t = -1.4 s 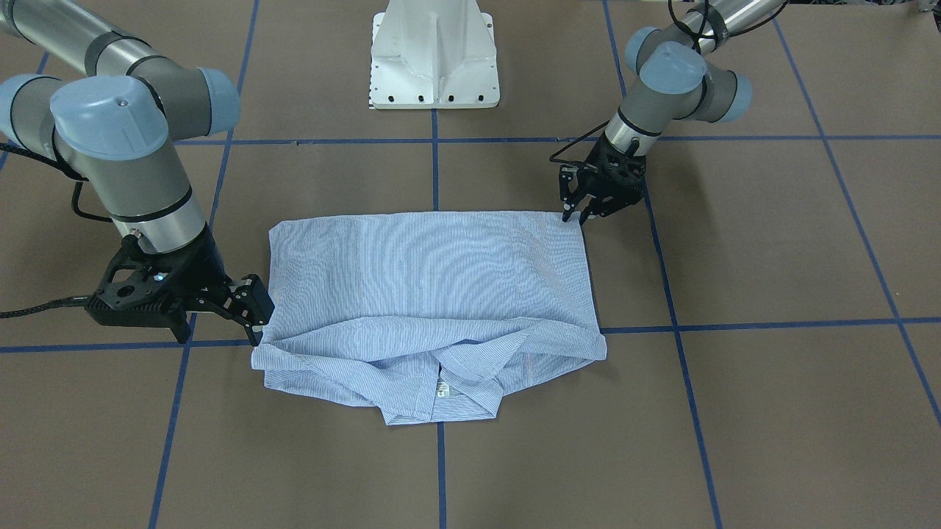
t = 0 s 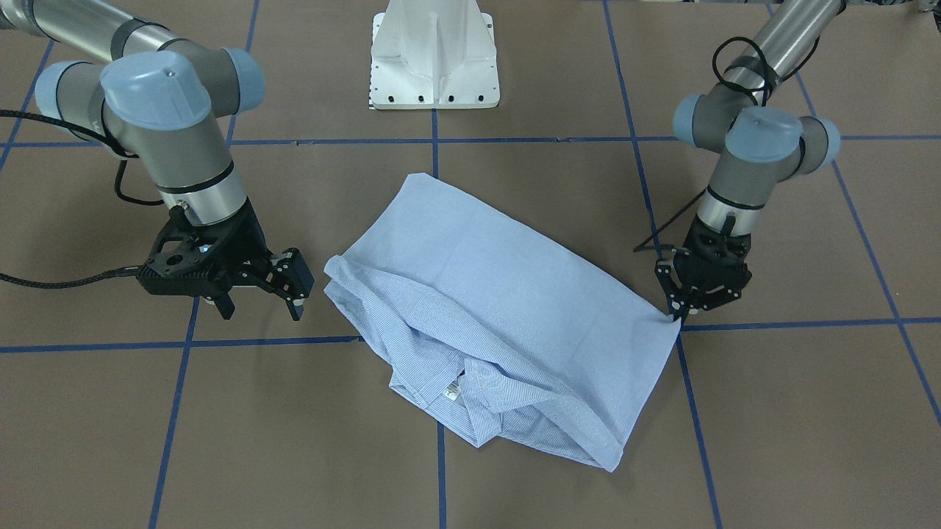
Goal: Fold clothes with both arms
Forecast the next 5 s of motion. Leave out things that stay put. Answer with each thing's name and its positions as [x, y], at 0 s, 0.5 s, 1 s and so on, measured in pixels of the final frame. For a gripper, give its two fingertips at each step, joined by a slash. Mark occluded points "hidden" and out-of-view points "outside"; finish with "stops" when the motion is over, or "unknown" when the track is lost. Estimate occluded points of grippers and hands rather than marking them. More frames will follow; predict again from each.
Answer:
light blue striped shirt: [503, 325] [514, 340] [524, 356] [532, 367] stops
robot's left gripper: [675, 317]/[675, 317] [705, 430]/[705, 430] [711, 455]/[680, 446] [722, 422]/[662, 400] [723, 418]/[663, 396] stops
robot's right gripper: [296, 317]/[233, 317] [337, 293]/[277, 292] [364, 274]/[307, 271] [416, 260]/[358, 256] [470, 278]/[415, 275] [483, 275]/[442, 278] [476, 270]/[445, 277] [457, 276]/[440, 280] [463, 272]/[448, 275] [463, 269]/[448, 272] [454, 275]/[447, 277]

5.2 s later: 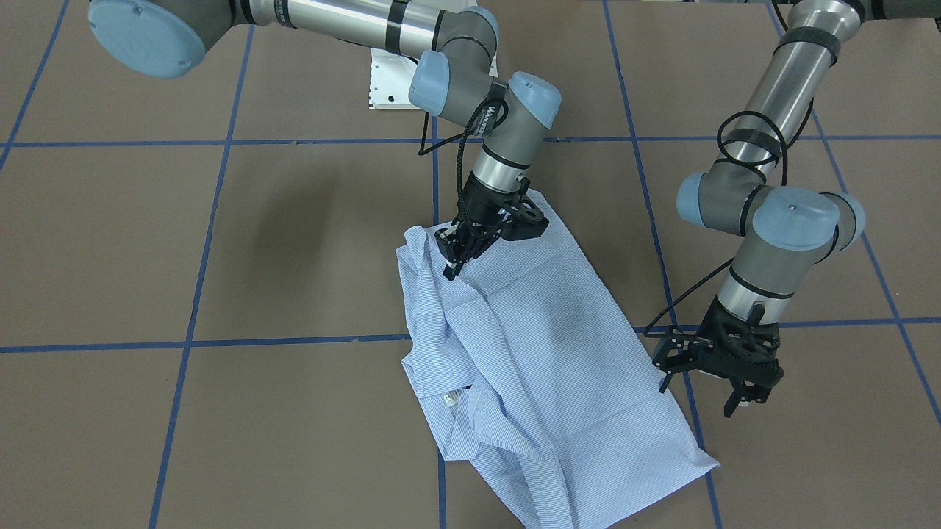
robot's left gripper: [722, 412]/[663, 389] [722, 411]/[662, 388] [726, 404]/[667, 382] [726, 403]/[666, 380] [725, 400]/[666, 378] [726, 392]/[667, 369] stops
robot's right gripper: [446, 279]/[445, 280] [390, 295]/[390, 295] [365, 316]/[347, 318] [405, 317]/[348, 322] [394, 298]/[346, 284] [394, 275]/[361, 251] [395, 264]/[362, 240] [397, 269]/[370, 250] [407, 274]/[381, 256] [408, 273]/[385, 257] [399, 267]/[396, 264]

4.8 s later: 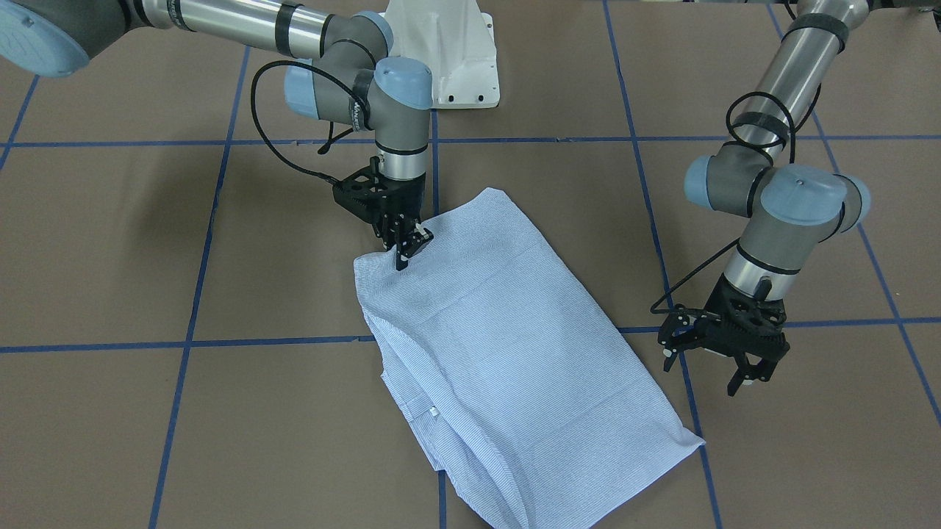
light blue striped shirt: [519, 364] [519, 364] [519, 364] [519, 364] [519, 364] [519, 364] [512, 361] [506, 357] [489, 338] [450, 282] [440, 249]
robot's left gripper: [726, 391]/[668, 369] [715, 381]/[657, 360] [647, 272]/[600, 255] [563, 203]/[530, 197] [525, 193]/[500, 195] [516, 192]/[492, 194] [508, 198]/[488, 200] [500, 202]/[489, 203] [476, 190]/[476, 190] [459, 131]/[459, 130] [486, 64]/[486, 64]
robot's right gripper: [404, 270]/[390, 261] [402, 263]/[401, 262] [401, 262]/[400, 262] [401, 263]/[400, 263] [401, 263]/[400, 263] [400, 263]/[399, 263] [401, 263]/[400, 263] [400, 261]/[399, 260] [381, 227]/[380, 227] [378, 137]/[377, 137] [364, 82]/[363, 82]

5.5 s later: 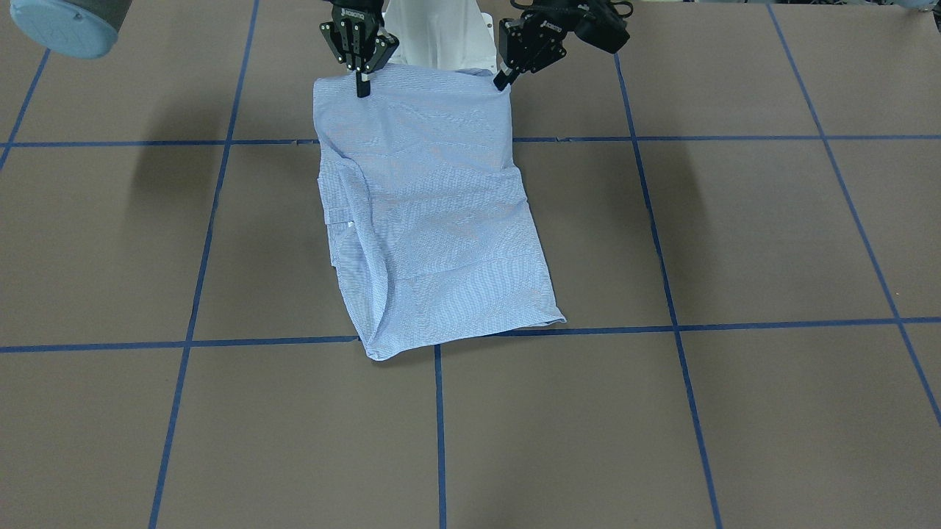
light blue striped shirt: [431, 215] [435, 239] [440, 262] [441, 272] [441, 276] stops
robot's left gripper: [498, 89]/[498, 89] [500, 126]/[500, 126] [516, 196]/[516, 196] [539, 279]/[538, 279] [550, 312]/[549, 312] [567, 306]/[535, 303] [648, 259]/[595, 240] [800, 219]/[737, 197] outside/[921, 174] outside outside
robot's right gripper: [362, 97]/[361, 96] [382, 159]/[380, 159] [402, 236]/[401, 235] [414, 298]/[413, 297] [415, 323]/[413, 322] [441, 329]/[408, 319] [398, 317]/[338, 305] [179, 296]/[103, 295] outside outside outside

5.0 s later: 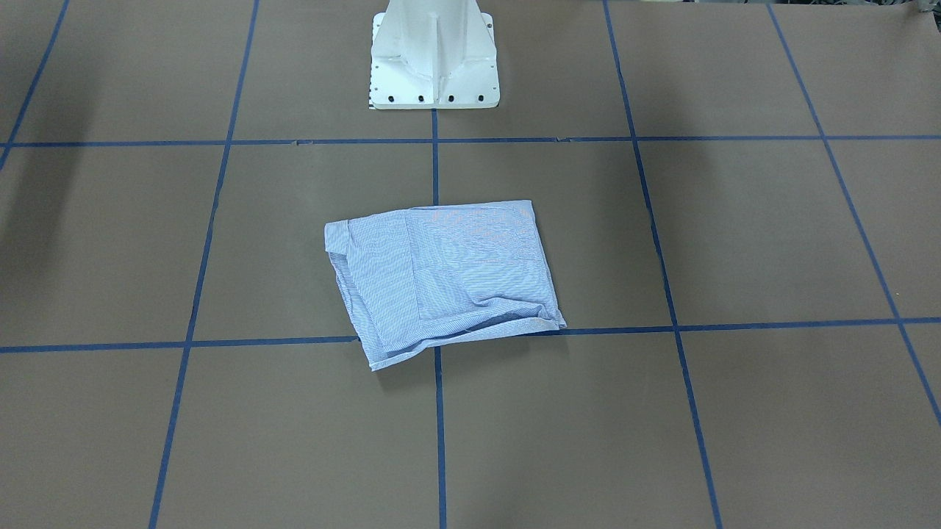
robot's left gripper: outside outside outside/[936, 129] outside outside outside outside outside outside outside outside

